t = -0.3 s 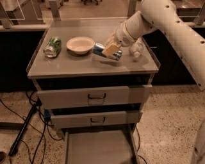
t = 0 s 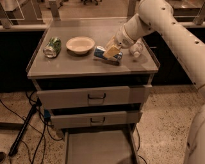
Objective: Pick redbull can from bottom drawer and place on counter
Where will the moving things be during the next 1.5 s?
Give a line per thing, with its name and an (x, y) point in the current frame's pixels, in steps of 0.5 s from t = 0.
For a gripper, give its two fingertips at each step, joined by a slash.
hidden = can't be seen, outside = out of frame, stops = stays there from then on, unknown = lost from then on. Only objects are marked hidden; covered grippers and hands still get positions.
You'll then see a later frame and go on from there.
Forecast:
robot gripper: (105, 56)/(106, 50) (104, 58)/(105, 51) (104, 60)/(105, 52) (104, 62)/(105, 52)

